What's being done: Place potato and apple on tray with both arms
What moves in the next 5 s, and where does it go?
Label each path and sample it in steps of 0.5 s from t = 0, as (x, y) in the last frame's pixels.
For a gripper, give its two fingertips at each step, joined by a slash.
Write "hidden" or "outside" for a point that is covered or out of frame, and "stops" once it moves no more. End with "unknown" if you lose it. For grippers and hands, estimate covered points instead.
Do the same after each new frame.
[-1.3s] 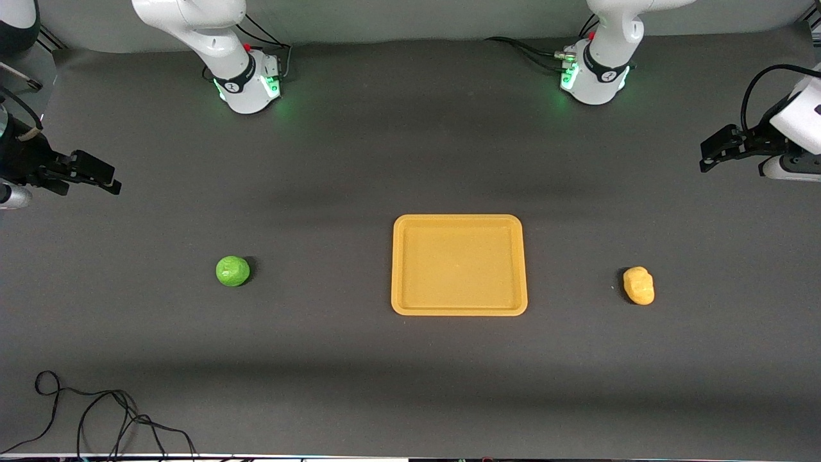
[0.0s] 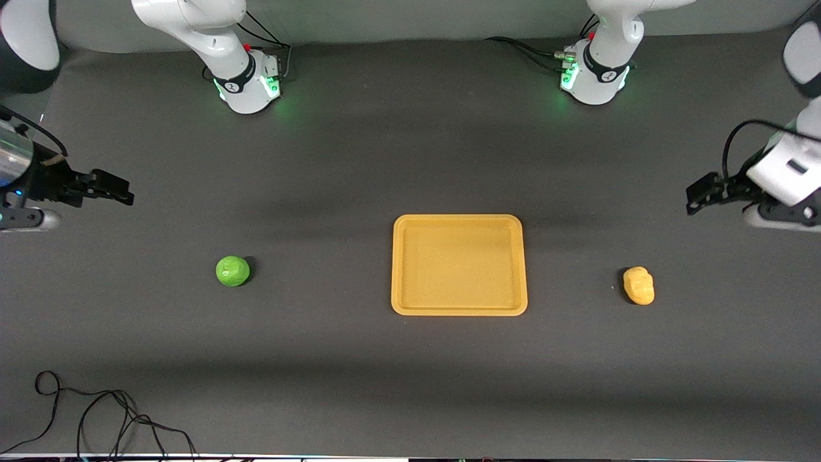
green apple: (232, 271) (232, 271) (232, 271) (232, 271) (232, 271) (222, 266) (231, 262) (295, 263) (383, 266) (432, 260) (440, 263)
yellow potato: (639, 285) (639, 285) (639, 285) (636, 282) (633, 279) hidden hidden hidden (503, 257) stops
robot's left gripper: (690, 212)/(742, 216) (645, 276)/(686, 280) (623, 286)/(659, 290) (630, 288)/(652, 289) (624, 282)/(646, 281) (546, 251)/(570, 248) (496, 255)/(517, 251) (491, 261)/(517, 256) (530, 264)/(570, 256) (639, 233)/(689, 229) (704, 174)/(761, 175)
robot's right gripper: (85, 203)/(131, 201) (132, 239)/(173, 238) (183, 254)/(217, 253) (211, 268)/(244, 267) (221, 273)/(246, 273) (214, 274)/(239, 273) (209, 262)/(237, 262) (285, 259)/(313, 265) (370, 263)/(397, 272) (419, 255)/(444, 261) (423, 259)/(449, 266)

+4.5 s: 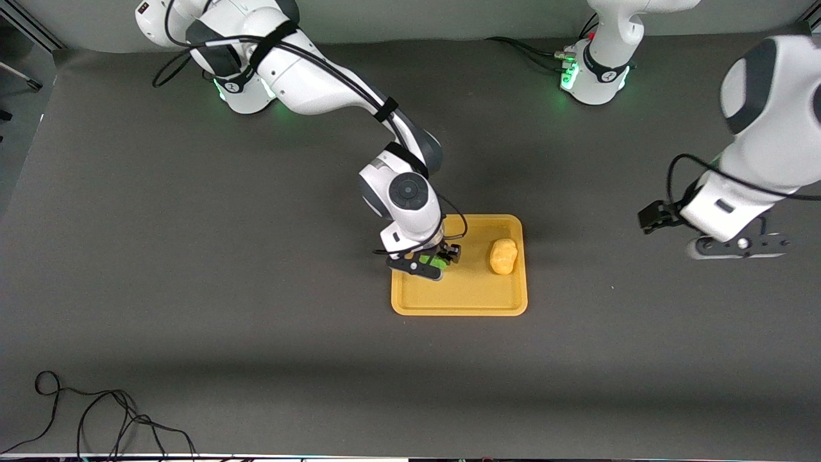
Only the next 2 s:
robot's left gripper: (647, 230)/(697, 227) (706, 171)/(763, 172) (696, 173)/(751, 174) (694, 178)/(748, 180) (693, 180)/(747, 182)
robot's right gripper: (421, 255)/(446, 262) (422, 259)/(450, 266) (379, 263)/(416, 271) (232, 242)/(275, 248) (112, 196)/(158, 201)

